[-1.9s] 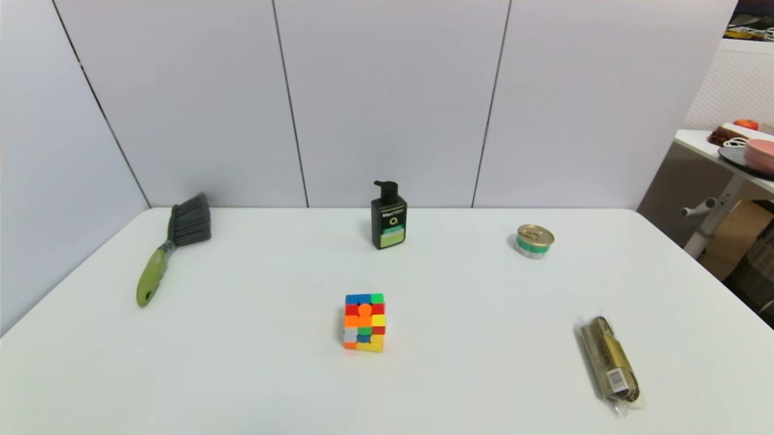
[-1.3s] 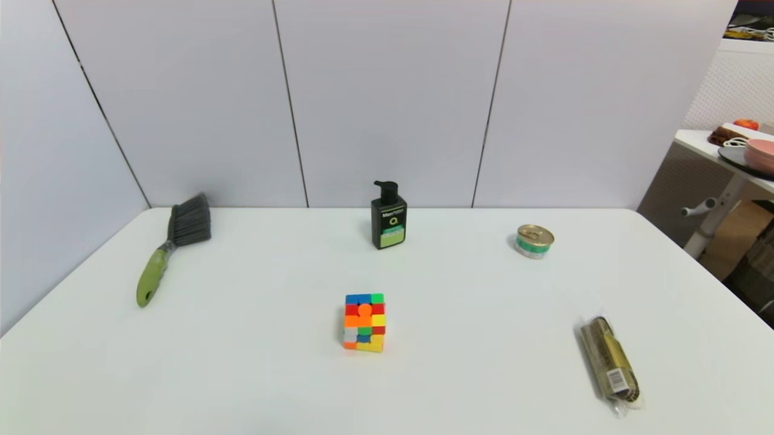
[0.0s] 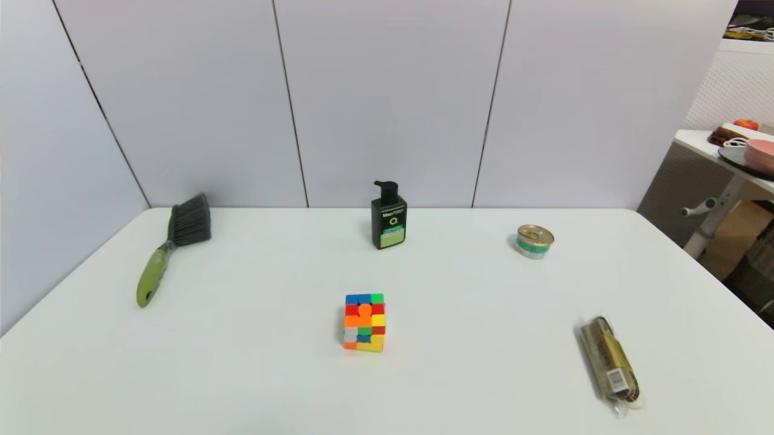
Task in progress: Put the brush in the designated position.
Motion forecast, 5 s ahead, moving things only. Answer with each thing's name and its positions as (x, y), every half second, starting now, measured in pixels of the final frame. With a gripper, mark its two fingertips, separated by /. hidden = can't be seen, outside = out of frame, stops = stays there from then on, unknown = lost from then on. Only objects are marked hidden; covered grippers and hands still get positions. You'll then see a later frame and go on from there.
robot's left gripper: outside outside/(55, 427) (8, 317)/(99, 316) (83, 242)/(155, 236) (103, 248)/(161, 250) (118, 242)/(168, 249) (130, 237)/(178, 243) (138, 237)/(184, 243) stops

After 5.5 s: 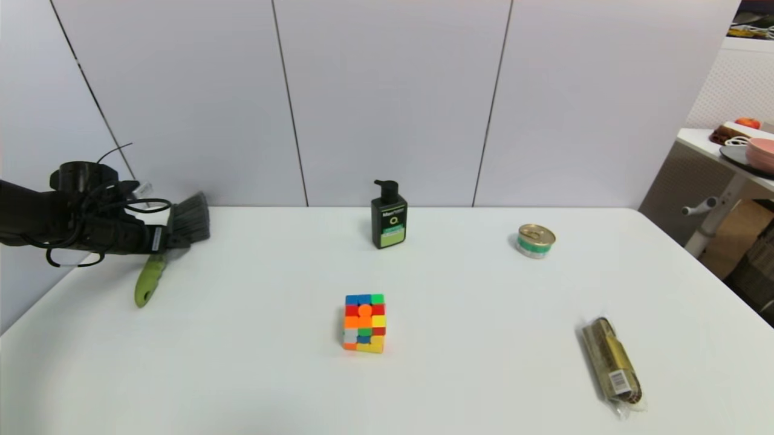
green-handled brush with dark bristles: (173, 245) (173, 245) (173, 245) (172, 244) (160, 240) (152, 233) (169, 251) (225, 281) (258, 298) (276, 307) (284, 302)
robot's left gripper: (146, 241)/(191, 243) (146, 242)/(191, 244) (146, 243)/(191, 245) (156, 245)/(181, 246) (163, 242)/(170, 243) (154, 231)/(162, 231) (169, 245)/(177, 246) (228, 271)/(236, 273) (269, 295)/(276, 298) (278, 295)/(286, 299) (288, 292)/(296, 296)

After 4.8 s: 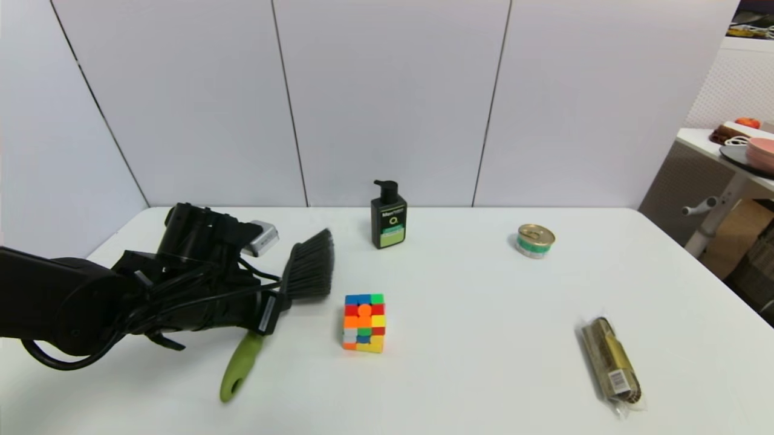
green-handled brush with dark bristles: (281, 308) (287, 304) (296, 305) (304, 306) stops
robot's left gripper: (284, 298)/(292, 301) (291, 293)/(298, 296) (298, 292)/(306, 295) (310, 296)/(317, 300) (303, 292)/(319, 300) (292, 279)/(327, 297) (220, 227)/(273, 244) (86, 243)/(158, 266) outside/(64, 342) outside/(31, 421) outside

